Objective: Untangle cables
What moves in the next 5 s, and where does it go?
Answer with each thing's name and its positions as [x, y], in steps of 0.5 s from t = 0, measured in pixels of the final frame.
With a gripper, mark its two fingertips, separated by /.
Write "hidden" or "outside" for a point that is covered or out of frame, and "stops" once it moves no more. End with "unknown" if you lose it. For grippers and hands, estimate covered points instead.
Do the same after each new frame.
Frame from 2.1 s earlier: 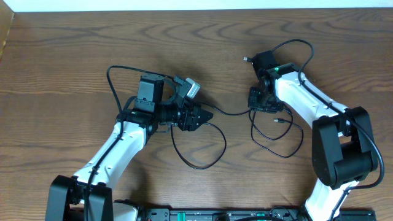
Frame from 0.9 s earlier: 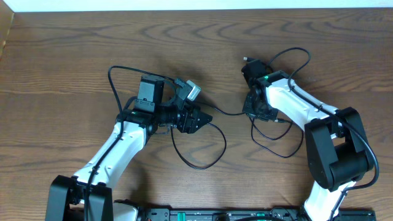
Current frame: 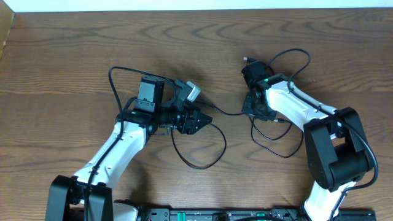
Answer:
looped black cable: [275, 131] [293, 122] [311, 113] [335, 100] [372, 79] hidden hidden [390, 102] [388, 111] [389, 109] [390, 108]
robot's right gripper: [253, 113]/[259, 115] [246, 106]/[246, 106] [284, 74]/[284, 74] [374, 71]/[374, 71] outside outside outside outside outside outside outside

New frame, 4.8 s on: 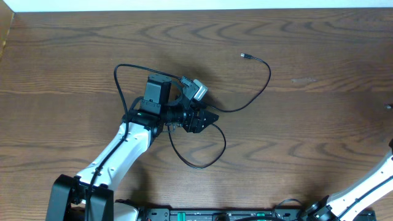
robot's left gripper: [207, 106]/[218, 117] [207, 106]/[218, 117] [207, 106]/[218, 117] [210, 107]/[220, 119] [210, 106]/[220, 118] [199, 108]/[212, 119] [170, 113]/[189, 118] [143, 119]/[164, 116] [140, 112]/[165, 109] [154, 95]/[180, 101] [140, 96]/[159, 98]
robot's right gripper: outside outside outside outside outside [386, 53]/outside [305, 56]/[334, 52] [258, 70]/[281, 56] [231, 89]/[250, 73] [219, 89]/[238, 72] [215, 96]/[234, 80]

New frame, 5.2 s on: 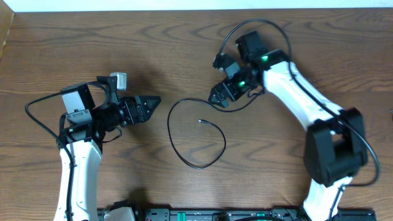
long black cable: [217, 114] [217, 114] [217, 114] [217, 114] [218, 113] [218, 111] [219, 109] [224, 107] [237, 98] [255, 79] [293, 64]
robot's left gripper: [141, 98]/[159, 98] [127, 104]/[149, 101] [131, 106]/[156, 104] [134, 107]/[159, 105] [135, 108]/[161, 106] [134, 109]/[160, 106] [134, 110]/[160, 108] [134, 111]/[160, 108] [136, 111]/[162, 108] [150, 107]/[177, 109] [158, 107]/[184, 111]
robot's right gripper: [209, 101]/[227, 87] [201, 107]/[218, 94] [200, 106]/[216, 93] [195, 106]/[209, 93] [198, 105]/[214, 90] [206, 102]/[220, 90] [209, 99]/[209, 99] [228, 98]/[228, 98] [251, 73]/[251, 73] [284, 46]/[284, 46] [342, 36]/[342, 36]

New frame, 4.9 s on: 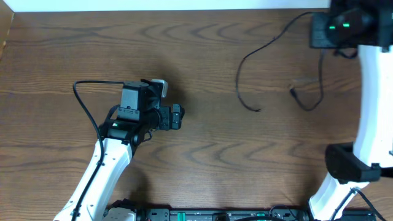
long black cable: [282, 64] [340, 63] [373, 61] [368, 56] [366, 52] [365, 42] [361, 36] stops
robot's left gripper: [157, 107]/[183, 111] [165, 108]/[191, 114] [173, 108]/[198, 116] [183, 109]/[208, 119] [194, 109]/[220, 120] [198, 110]/[223, 121] [197, 110]/[222, 121] [200, 113]/[225, 125] [199, 112]/[225, 124] [195, 108]/[221, 119] [158, 91]/[186, 95]
robot's right gripper: [326, 37]/[326, 37] outside outside outside outside outside outside outside outside outside outside

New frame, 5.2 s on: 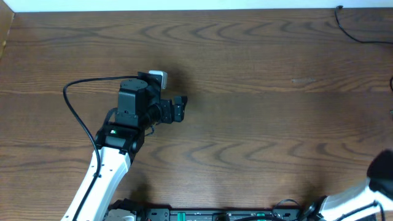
robot's left gripper: [159, 94]/[186, 99] [154, 95]/[182, 97] [141, 104]/[171, 103] [130, 105]/[162, 103] [126, 113]/[160, 114] [125, 127]/[158, 127] [125, 124]/[159, 125] [126, 123]/[159, 124] [130, 125]/[163, 132] [133, 125]/[165, 134] [133, 126]/[165, 135]
robot's right gripper: outside outside [383, 54]/outside [334, 80]/[374, 90] [299, 109]/[336, 114] [286, 105]/[324, 107] [296, 99]/[331, 101] [309, 105]/[348, 110] [310, 106]/[348, 112] [311, 105]/[349, 112] [310, 113]/[348, 119]

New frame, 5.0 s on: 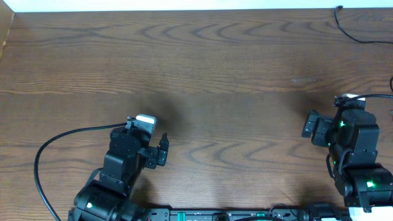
robot's left gripper: [133, 126]/[165, 135] [133, 126]/[165, 135] [133, 126]/[165, 135] [133, 126]/[165, 135] [131, 127]/[163, 135] [93, 134]/[130, 131] [89, 144]/[126, 140] [96, 142]/[131, 138] [104, 135]/[137, 131] [105, 126]/[137, 122] [106, 126]/[138, 123]
robot's right gripper: [310, 113]/[348, 119] [309, 120]/[347, 126] [309, 123]/[346, 129] stops

